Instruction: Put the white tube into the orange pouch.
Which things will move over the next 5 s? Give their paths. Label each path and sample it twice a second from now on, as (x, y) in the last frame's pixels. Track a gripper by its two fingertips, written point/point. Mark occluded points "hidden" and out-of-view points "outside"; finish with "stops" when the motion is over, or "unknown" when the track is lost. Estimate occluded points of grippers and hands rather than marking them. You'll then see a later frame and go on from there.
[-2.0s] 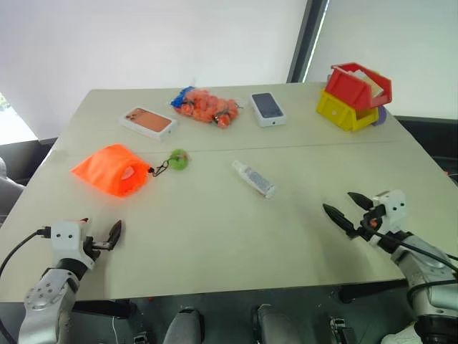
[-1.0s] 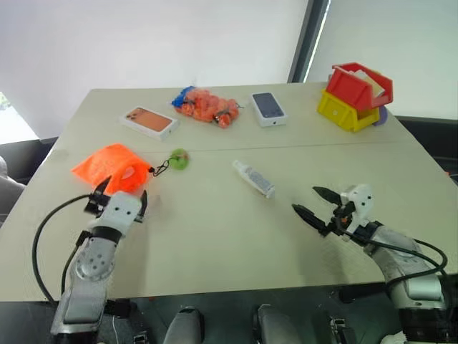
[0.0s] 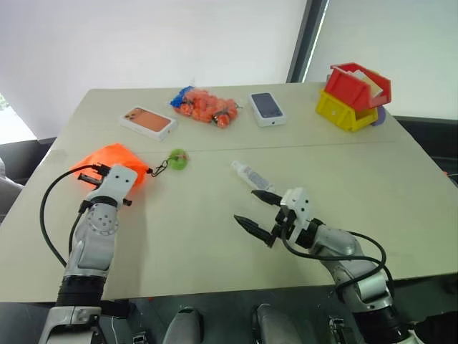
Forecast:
orange drawstring pouch: (112, 170) (147, 172) (164, 186) (162, 188) (162, 188) (162, 188) (163, 188) (162, 188) (165, 188) (168, 189) (170, 192)
white tube: (255, 179) (255, 179) (255, 179) (255, 179) (254, 187) (251, 208) (252, 207) (225, 214) hidden hidden hidden
green fuzzy ring: (178, 160) (177, 161) (187, 166) stops
left gripper: (120, 177)/(129, 180) (156, 181)/(162, 183) (162, 184)/(166, 188) (168, 188)/(172, 191) (170, 188)/(174, 191) (171, 188)/(175, 191) (170, 187)/(175, 190) (171, 186)/(175, 188) (177, 187)/(181, 190) (184, 189)/(188, 192) (189, 199)/(193, 202)
right gripper: (233, 215)/(251, 191) (245, 204)/(264, 183) (253, 195)/(275, 179) (249, 191)/(269, 177) (253, 196)/(266, 187) (254, 217)/(266, 204) (254, 218)/(264, 207) (230, 226)/(245, 214) (210, 214)/(222, 203) (191, 203)/(201, 193) (184, 205)/(195, 188)

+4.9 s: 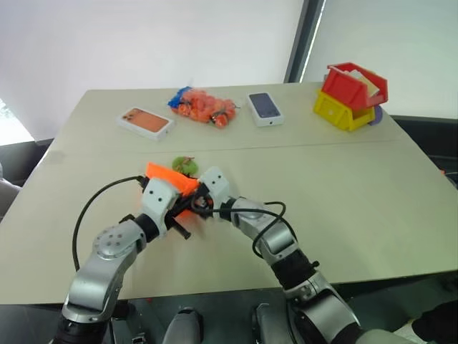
orange drawstring pouch: (170, 191) (170, 199) (163, 212) (165, 214) (169, 214) (171, 211) (171, 211) stops
white tube: hidden (182, 199) (174, 217) (174, 217) (176, 217) (177, 215) stops
green fuzzy ring: (185, 166) (187, 173) (189, 183) (189, 182) (208, 177) (243, 168) (238, 169) (233, 169) (230, 165) (229, 164) (232, 162)
left gripper: (190, 194)/(194, 196) (186, 219)/(190, 222) (170, 237)/(181, 249) (164, 219)/(180, 237) (168, 204)/(185, 221) (170, 173)/(188, 185) (191, 186)/(202, 200) (212, 199)/(216, 215) (214, 207)/(216, 221) (215, 209)/(215, 217) (211, 206)/(212, 219)
right gripper: (180, 201)/(191, 187) (198, 221)/(212, 194) (196, 190)/(217, 174) (183, 186)/(194, 174) (213, 176)/(216, 173) (250, 168)/(253, 166) (245, 168)/(248, 166) (240, 168)/(243, 165) (238, 164)/(241, 161) (238, 163)/(241, 160) (241, 161)/(244, 158)

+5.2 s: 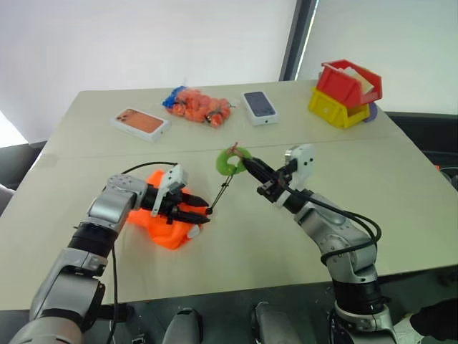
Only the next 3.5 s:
orange drawstring pouch: (167, 211) (167, 211) (166, 211) (166, 211) (166, 211) (161, 213) (157, 214) (156, 214)
green fuzzy ring: (233, 161) (233, 161) (229, 165) (228, 172) (229, 171) (245, 170) (256, 179) (256, 189)
left gripper: (209, 205)/(210, 220) (205, 204)/(206, 219) (211, 206)/(211, 219) (211, 210)/(211, 222) (210, 213)/(210, 220) (202, 218)/(201, 225) (193, 207)/(194, 219) (188, 188)/(193, 206)
right gripper: (242, 160)/(245, 157) (241, 160)/(244, 157) (237, 163)/(240, 160) (237, 170)/(240, 167) (237, 169)/(240, 166) (252, 166)/(256, 163) (264, 165)/(276, 160) (268, 163)/(289, 157)

